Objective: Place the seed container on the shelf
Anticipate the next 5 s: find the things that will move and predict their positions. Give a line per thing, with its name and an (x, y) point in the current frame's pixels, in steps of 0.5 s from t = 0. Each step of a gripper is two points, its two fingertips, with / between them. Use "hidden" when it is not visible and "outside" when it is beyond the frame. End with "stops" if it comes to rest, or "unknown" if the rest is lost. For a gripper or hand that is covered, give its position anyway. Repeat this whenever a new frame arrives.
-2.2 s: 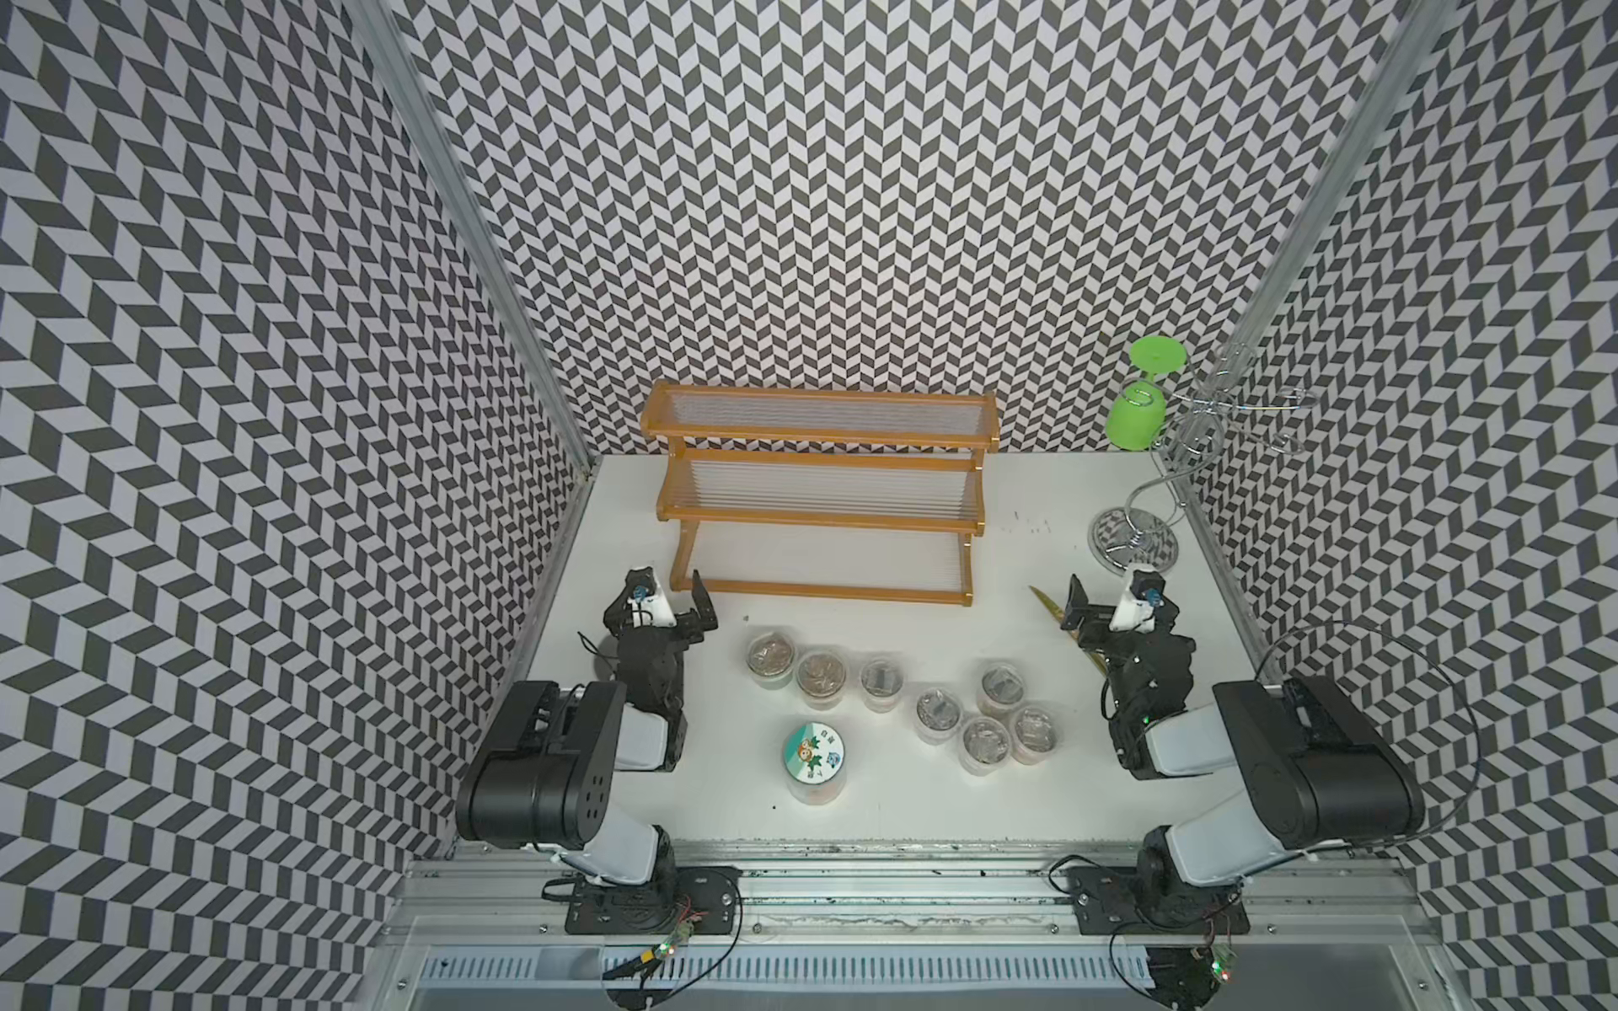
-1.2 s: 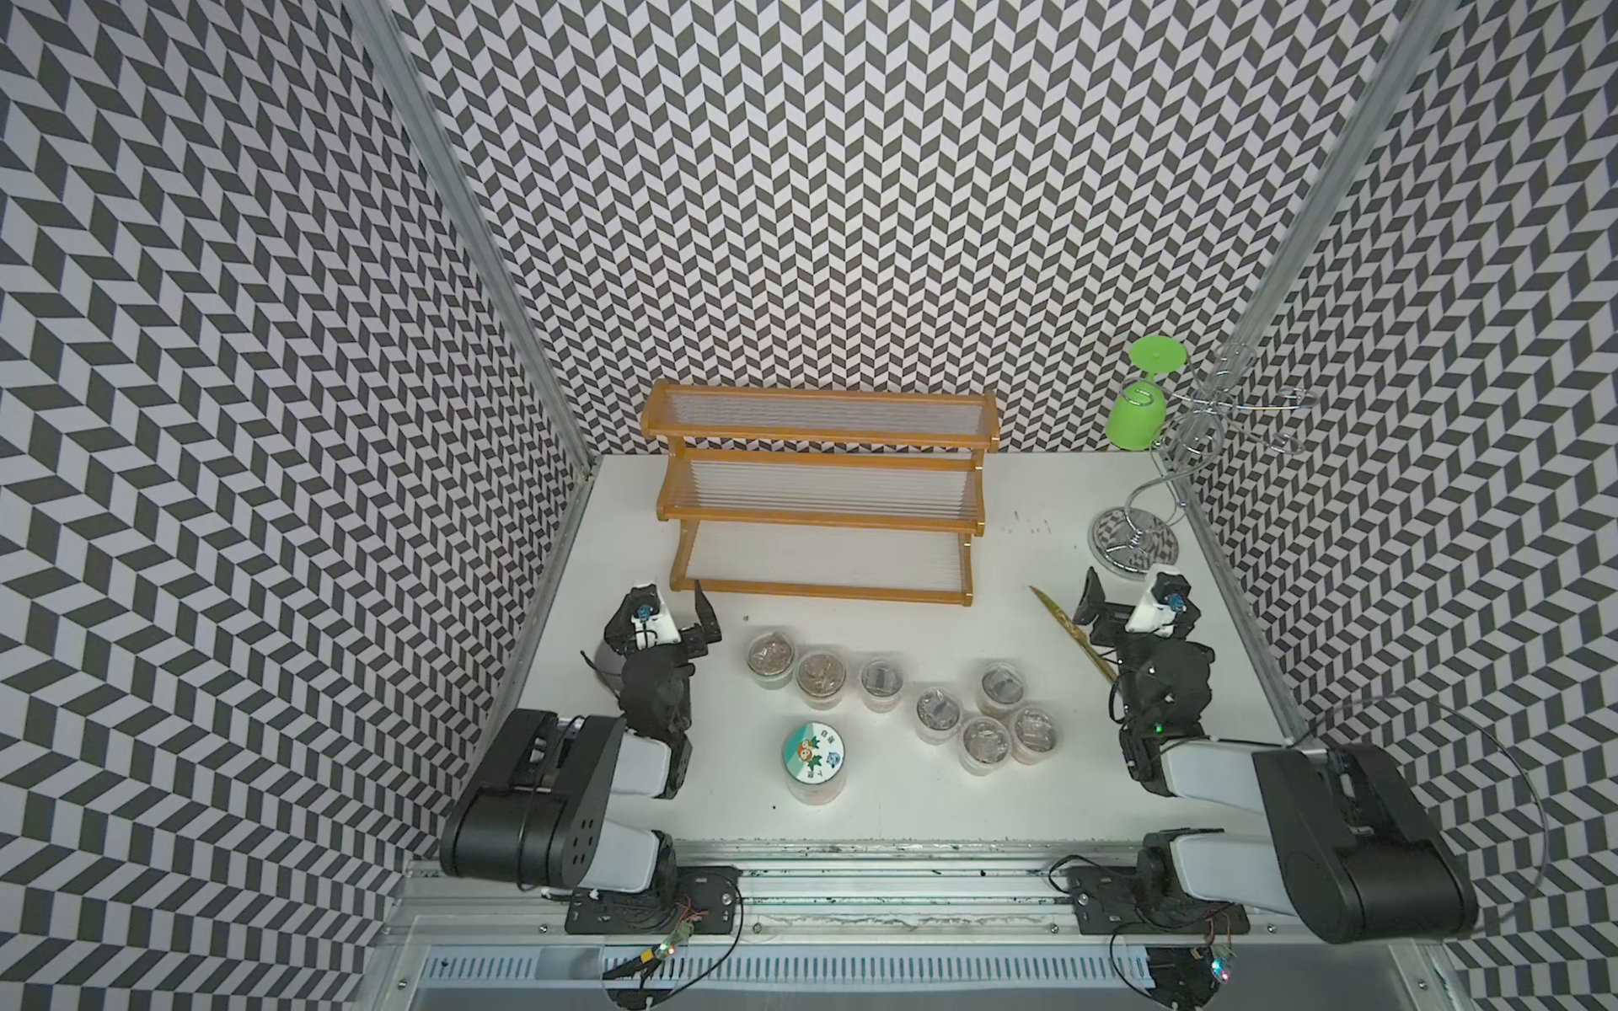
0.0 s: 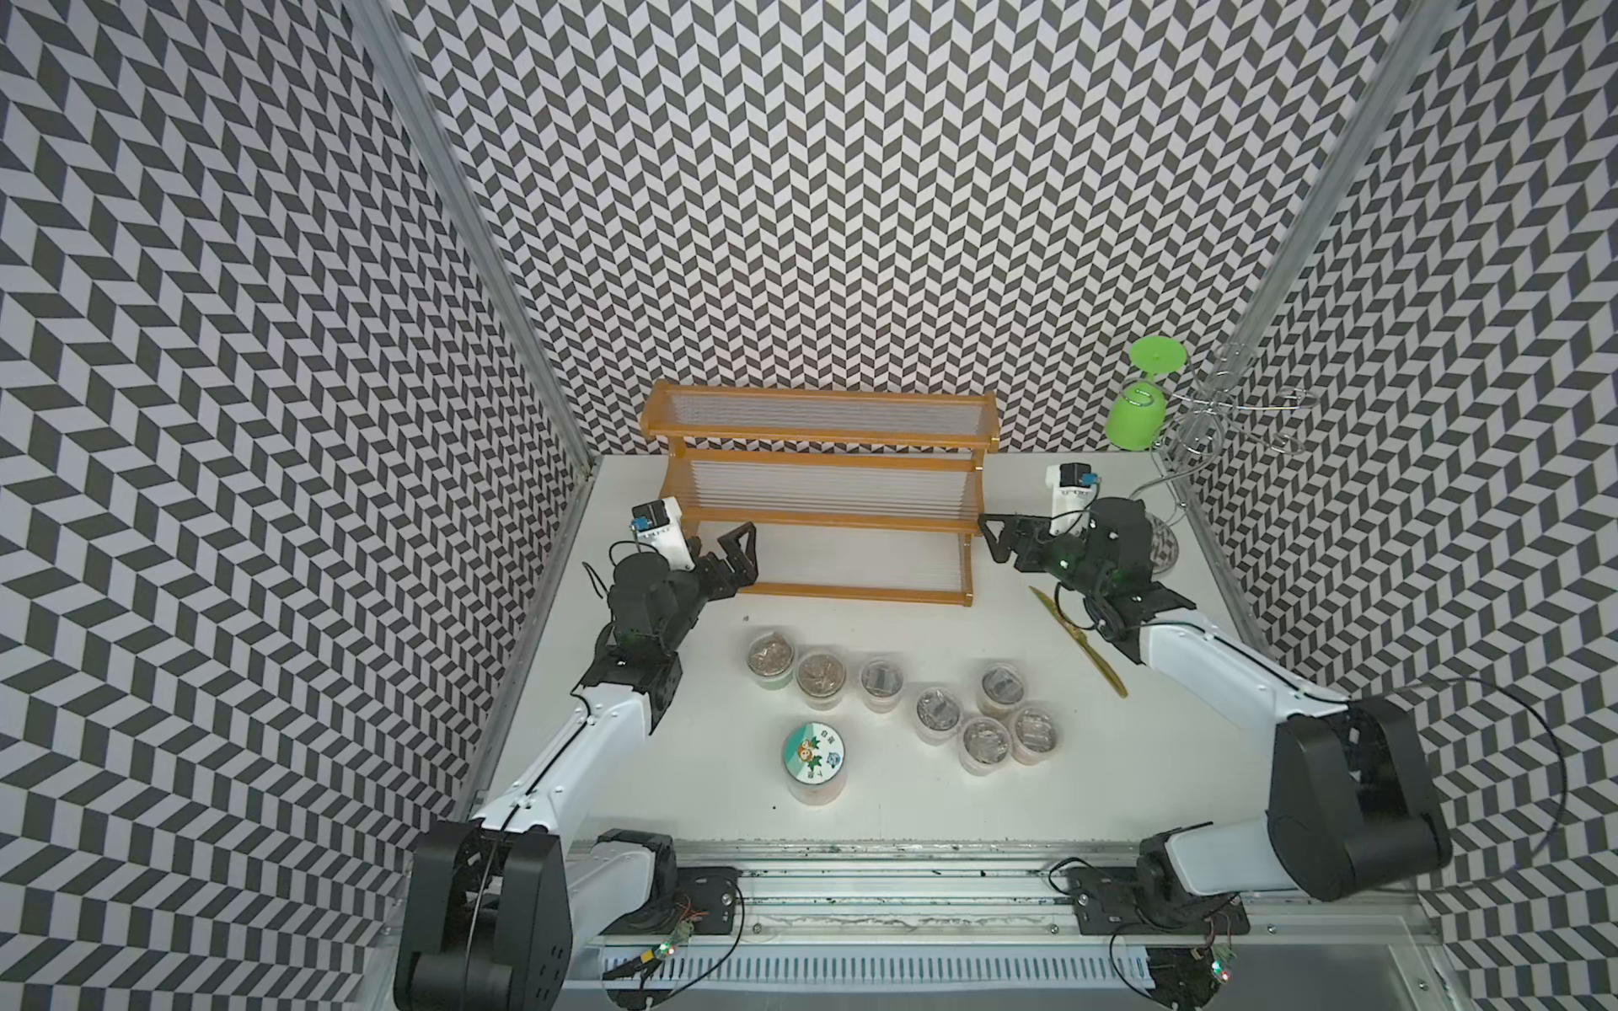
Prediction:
wooden three-tier shelf: (822, 490) (822, 490) (865, 498) (880, 500) stops
robot's left gripper: (701, 539)/(753, 527) (721, 545)/(777, 540) (719, 540)/(779, 538) (721, 555)/(781, 554) (749, 631)/(805, 629) (788, 719)/(852, 726) (777, 732)/(846, 743) (783, 734)/(851, 746) (771, 731)/(841, 744) (784, 755)/(854, 775) (782, 761)/(851, 781)
robot's right gripper: (982, 517)/(1024, 520) (970, 512)/(1019, 519) (1017, 521)/(1069, 533) (1030, 515)/(1081, 524) (1012, 549)/(1062, 546) (974, 613)/(1022, 597) (950, 656)/(996, 630) stops

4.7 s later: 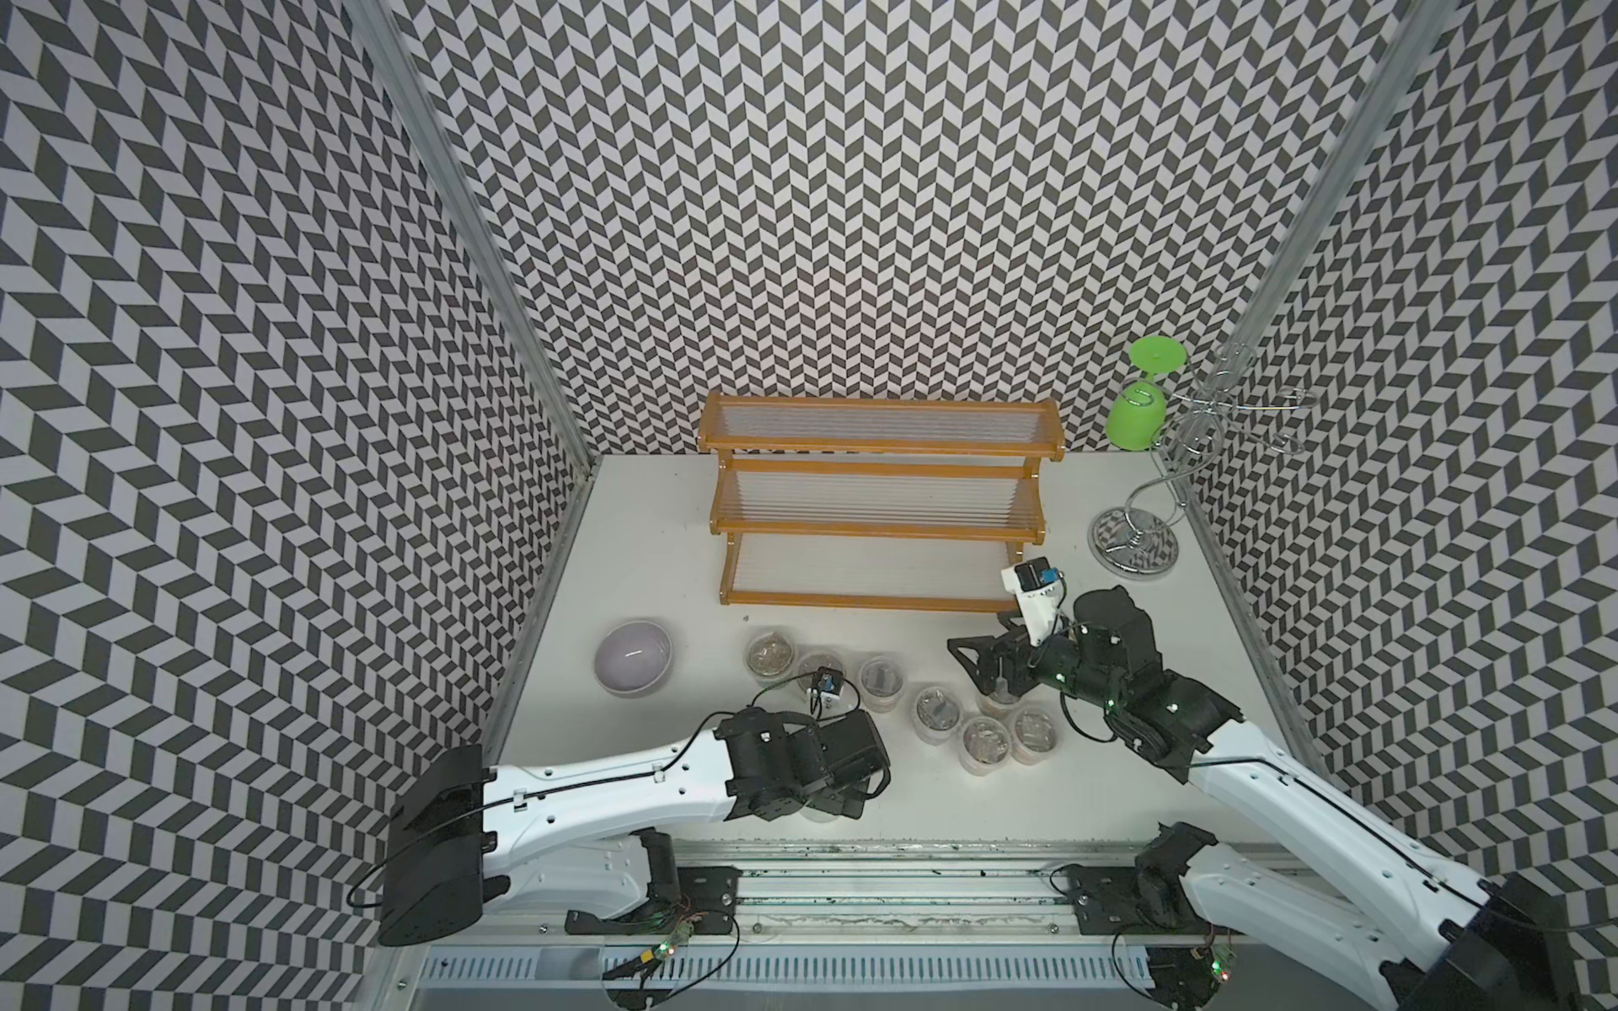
orange seed canister with floral lid: (819, 776) (819, 776) hidden (832, 665) (865, 589) (869, 589) (876, 593) (881, 596) (884, 596) (889, 560) (892, 526)
robot's left gripper: (784, 755)/(854, 776) (780, 762)/(848, 783) (781, 759)/(841, 778) (789, 647)/(851, 664) (830, 560)/(881, 600) (841, 558)/(886, 605) (850, 559)/(894, 606) (856, 564)/(899, 612) (856, 546)/(907, 601) (783, 476)/(854, 515) (666, 494)/(733, 485)
robot's right gripper: (948, 644)/(997, 618) (947, 647)/(994, 621) (947, 648)/(995, 622) (941, 652)/(978, 606) (908, 689)/(933, 609) (881, 655)/(910, 578) (856, 630)/(884, 559) (850, 627)/(875, 565) (851, 625)/(875, 566) (855, 610)/(882, 558) (873, 497)/(915, 463)

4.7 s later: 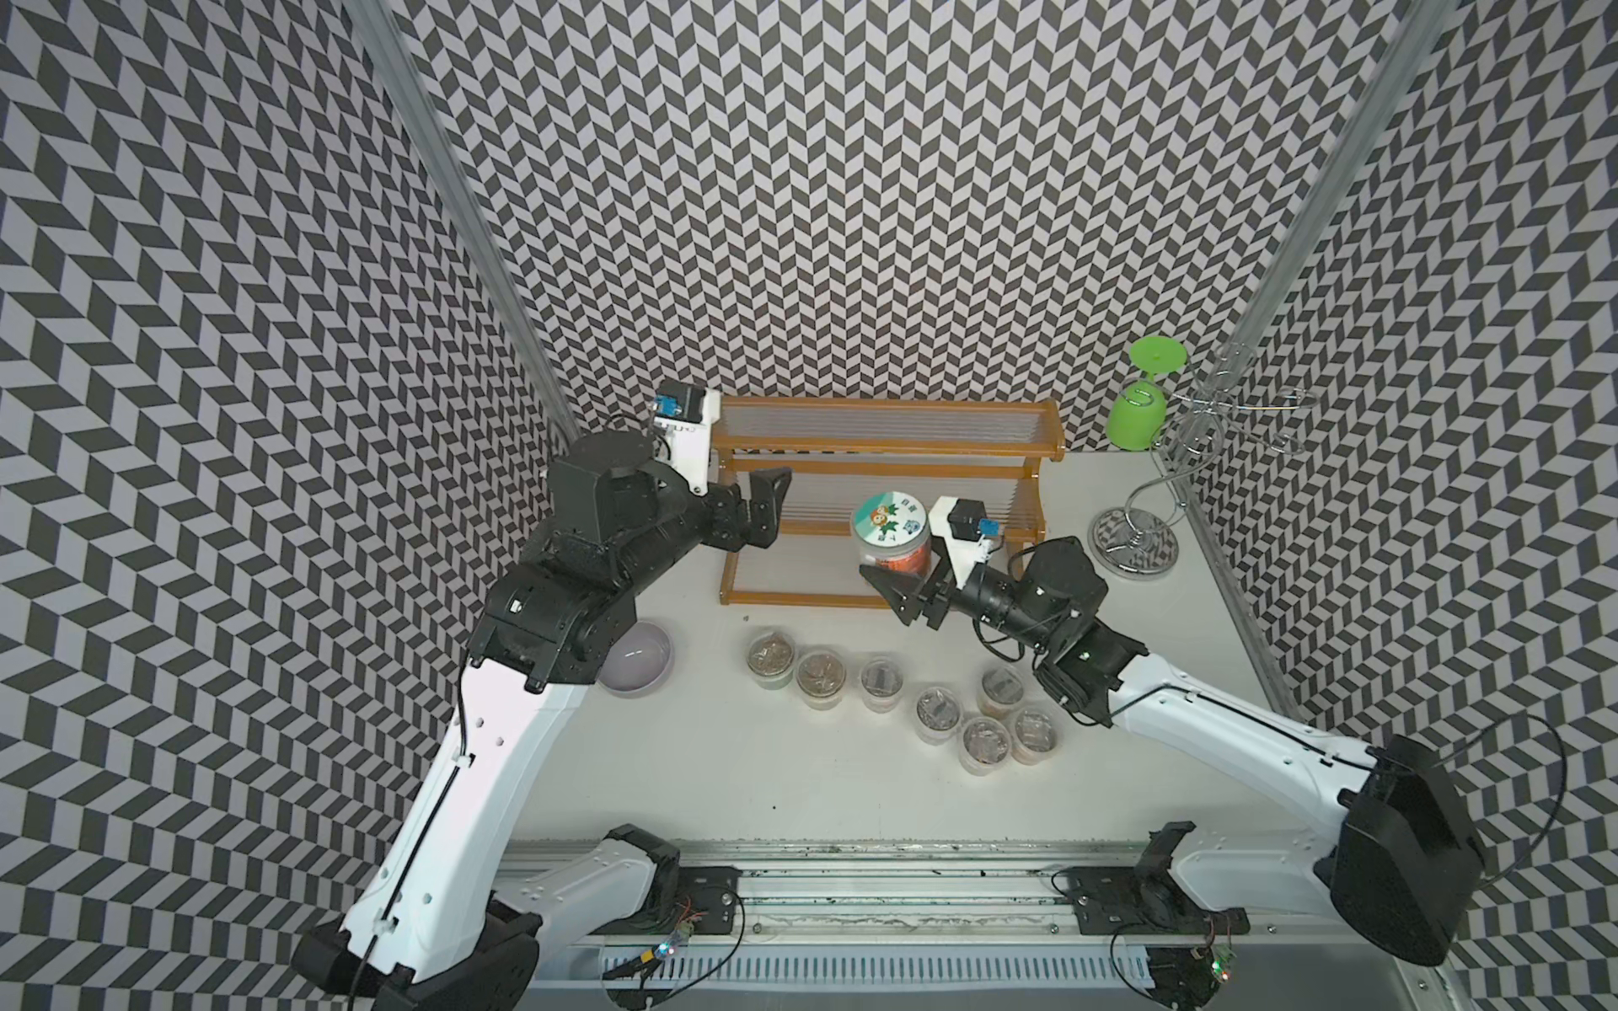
orange seed canister with floral lid: (892, 536) (891, 519) (890, 503) (890, 474) (880, 432) (830, 411) (813, 398) stops
robot's left gripper: (712, 457)/(789, 473) (666, 528)/(724, 511) (674, 536)/(723, 517) (681, 551)/(729, 531) (685, 562)/(731, 541) stops
robot's right gripper: (864, 563)/(897, 517) (871, 496)/(913, 465) (859, 522)/(899, 492) (860, 489)/(905, 459) (846, 450)/(892, 425) (796, 424)/(841, 401) (784, 407)/(831, 389) (797, 397)/(845, 380) stops

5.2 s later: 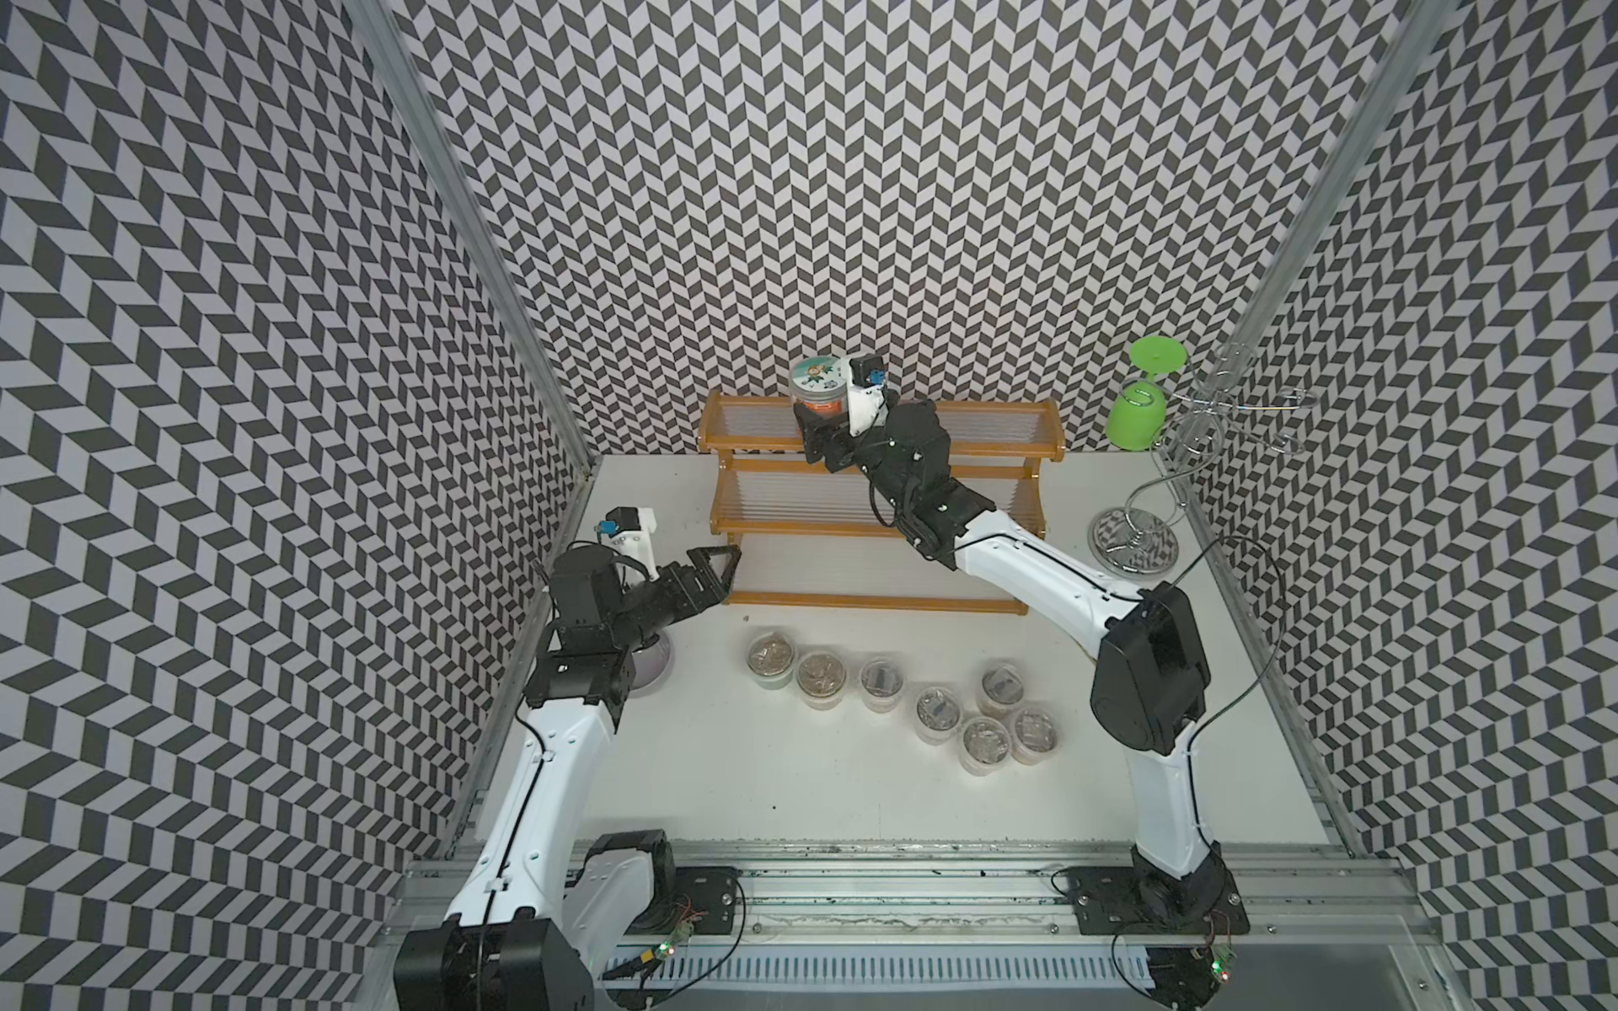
robot's left gripper: (694, 569)/(737, 550) (696, 569)/(738, 551) (702, 568)/(745, 554) (723, 569)/(770, 563) (734, 590)/(786, 589) (729, 603)/(782, 599) (715, 555)/(774, 551) (708, 525)/(770, 521) stops
robot's right gripper: (797, 405)/(851, 386) (790, 409)/(854, 391) (826, 424)/(891, 398) (892, 441)/(953, 415) (908, 509)/(958, 470) (903, 536)/(952, 502) (829, 420)/(880, 387) (809, 423)/(859, 391) (795, 418)/(842, 386) (797, 412)/(836, 385) (800, 404)/(841, 377)

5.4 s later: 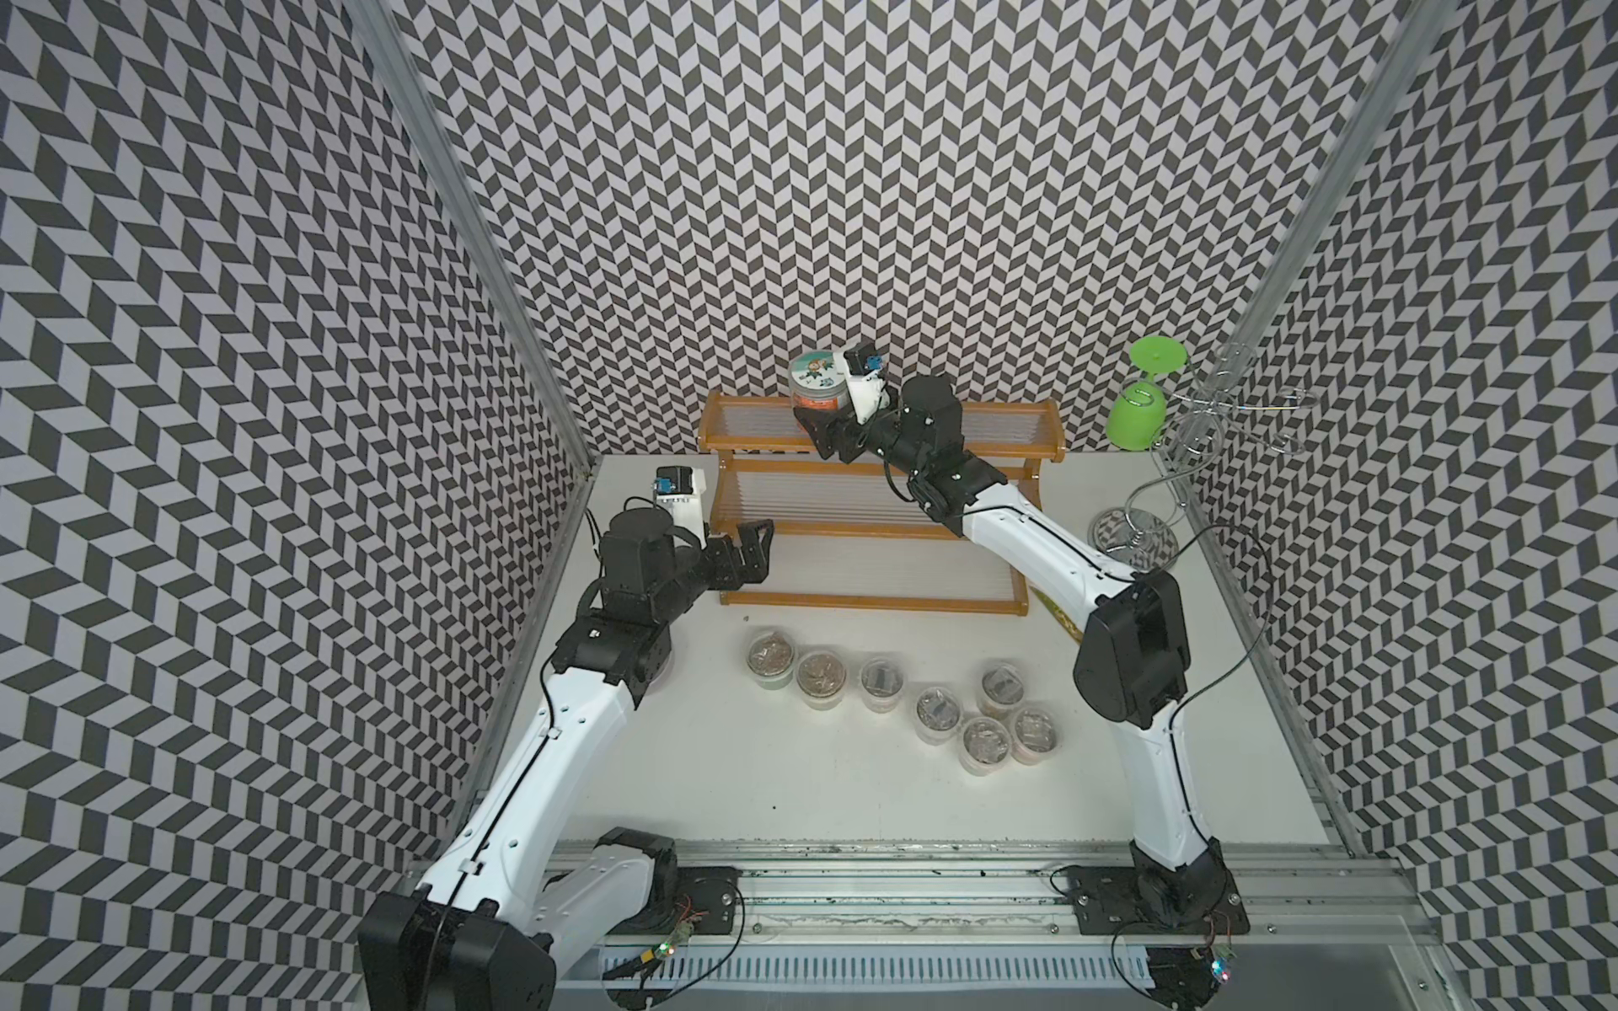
robot's left gripper: (710, 526)/(771, 525) (709, 526)/(770, 524) (710, 527)/(771, 525) (710, 529)/(771, 528) (712, 537)/(773, 539) (723, 596)/(779, 595) (741, 629)/(801, 626) (730, 651)/(792, 641) stops
robot's right gripper: (799, 407)/(841, 378) (797, 413)/(838, 382) (797, 421)/(843, 388) (804, 414)/(852, 379) (849, 473)/(897, 431) (907, 593)/(948, 547) (916, 633)/(962, 598) (918, 654)/(964, 619) (884, 681)/(926, 637) (850, 675)/(891, 631) (845, 677)/(887, 633)

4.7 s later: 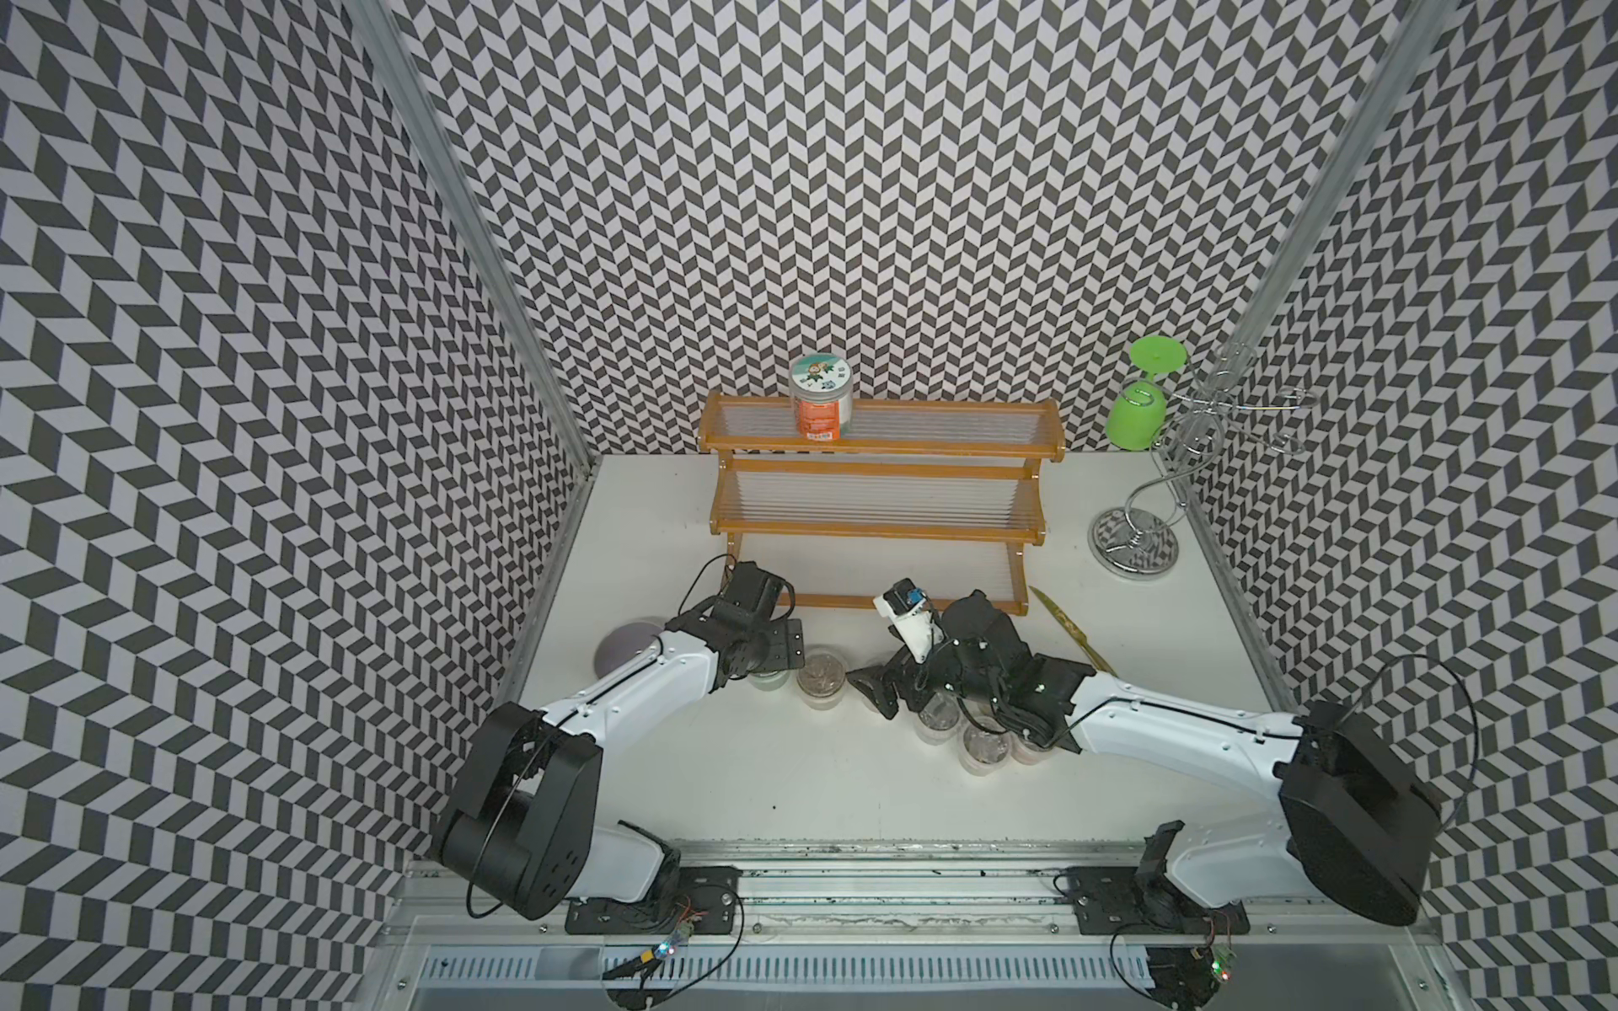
robot's left gripper: (735, 650)/(794, 645) (735, 656)/(793, 654) (735, 655)/(786, 655) (737, 658)/(788, 657) (733, 670)/(794, 668) (736, 670)/(788, 668) (739, 625)/(794, 626) (754, 565)/(810, 567) (771, 586)/(823, 591) stops
robot's right gripper: (847, 677)/(889, 633) (845, 677)/(887, 634) (845, 679)/(887, 635) (849, 673)/(892, 629) (851, 667)/(896, 623) (851, 665)/(896, 622) (859, 650)/(908, 608) (872, 663)/(917, 616) (828, 638)/(865, 574) (795, 631)/(825, 569) (782, 622)/(809, 565)

